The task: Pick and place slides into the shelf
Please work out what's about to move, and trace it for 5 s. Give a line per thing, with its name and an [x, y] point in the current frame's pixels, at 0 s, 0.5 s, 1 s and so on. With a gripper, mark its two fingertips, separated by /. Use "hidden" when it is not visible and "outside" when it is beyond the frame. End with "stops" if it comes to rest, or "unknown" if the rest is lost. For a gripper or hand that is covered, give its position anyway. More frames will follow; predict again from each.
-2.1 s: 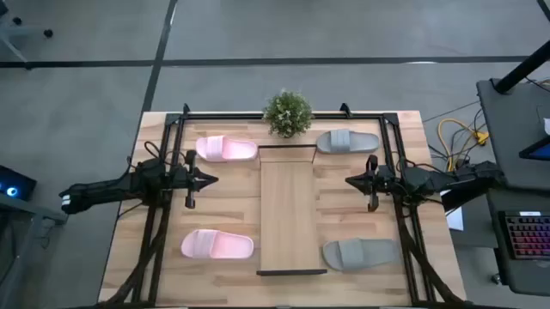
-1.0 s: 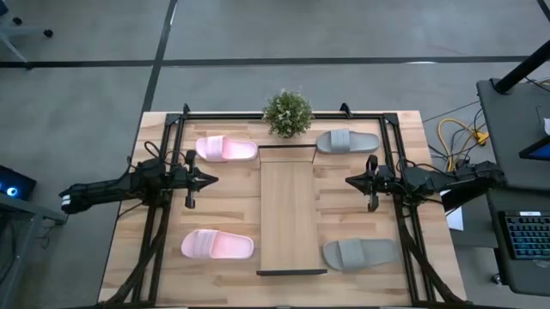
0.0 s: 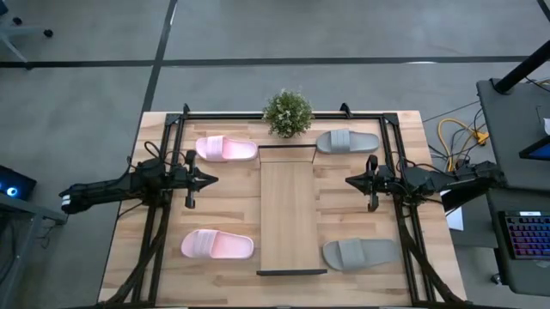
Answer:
robot's right gripper: [345, 180]/[345, 180] [345, 180]/[345, 180] [345, 180]/[345, 180] [345, 179]/[345, 179] [346, 178]/[346, 178] [347, 177]/[347, 177] [347, 173]/[347, 173] [347, 172]/[347, 172] [348, 165]/[348, 165] [359, 158]/[360, 159] [354, 165]/[357, 167]

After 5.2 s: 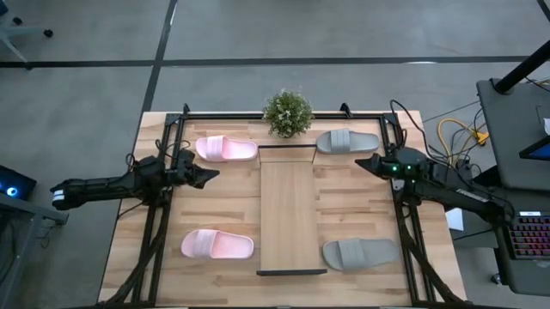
robot's right gripper: [355, 162]/[359, 165] [352, 155]/[355, 159] [347, 144]/[351, 147] [349, 138]/[354, 139] [349, 140]/[355, 141] [347, 140]/[353, 141] [344, 141]/[350, 143] [342, 144]/[347, 146] [340, 144]/[343, 145] [342, 144]/[342, 144] [342, 135]/[342, 136]

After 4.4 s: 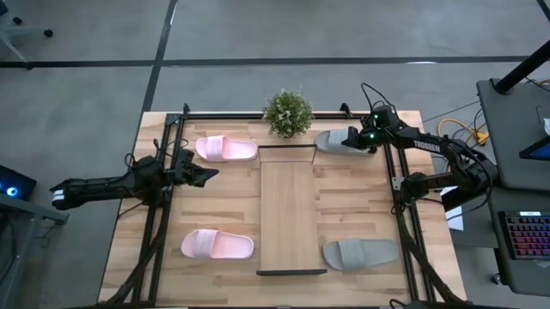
gray slide: [345, 142] [352, 137] [358, 131] [363, 130] [359, 130] [340, 138] [315, 153] [299, 164] [292, 170] [289, 173] [286, 171]
robot's right gripper: [342, 144]/[342, 144] [342, 138]/[342, 138] [349, 134]/[349, 134] [358, 130]/[358, 130] [355, 131]/[355, 131] [335, 140]/[335, 140] [311, 159]/[311, 159] [293, 169]/[293, 169] [288, 174]/[288, 174] [284, 177]/[284, 177] [282, 173]/[282, 173]

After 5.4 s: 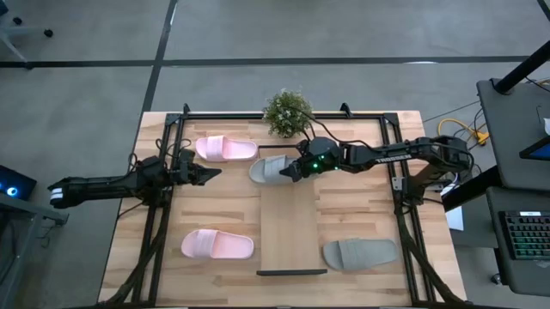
robot's right gripper: [280, 173]/[280, 173] [277, 174]/[277, 174] [279, 170]/[279, 170] [282, 170]/[282, 170] [282, 169]/[282, 169] [282, 166]/[283, 166] [282, 164]/[285, 164] [282, 165]/[287, 165] [284, 166]/[289, 165] [289, 166]/[295, 166] [302, 171]/[308, 170]

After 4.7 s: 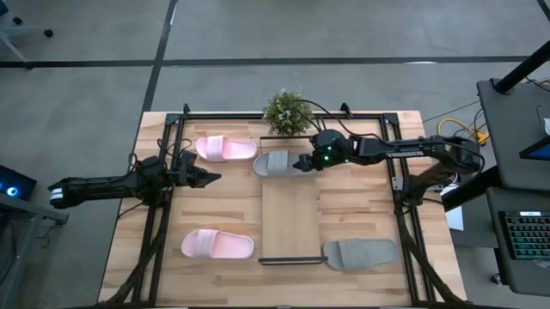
robot's right gripper: [294, 167]/[300, 166] [305, 174]/[311, 172] [316, 190]/[321, 188] [332, 200]/[336, 199] [342, 218]/[345, 216] [350, 223]/[354, 221] [355, 228]/[360, 227] [359, 237]/[364, 237] [359, 245]/[364, 244] [357, 252]/[362, 251] [353, 256]/[358, 255]

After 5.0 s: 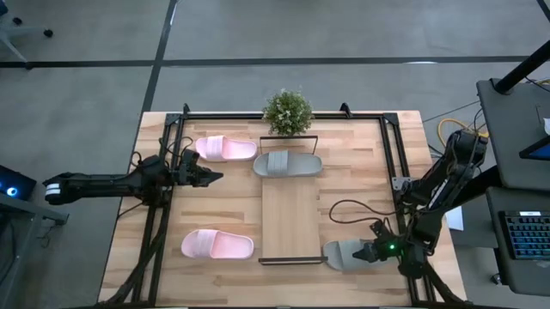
gray slide: [360, 254] [359, 254] [361, 245] [363, 237] [364, 228] [355, 220] [346, 212] [334, 204] [324, 200] [315, 200] [301, 199]
robot's right gripper: [353, 256]/[358, 255] [352, 257]/[354, 257] [350, 253]/[351, 253] [352, 250]/[352, 250] [359, 231]/[359, 231] [353, 221]/[353, 221] [342, 212]/[342, 212] [327, 206]/[327, 206] [318, 199]/[318, 199] [309, 202]/[309, 202] [295, 201]/[295, 201]

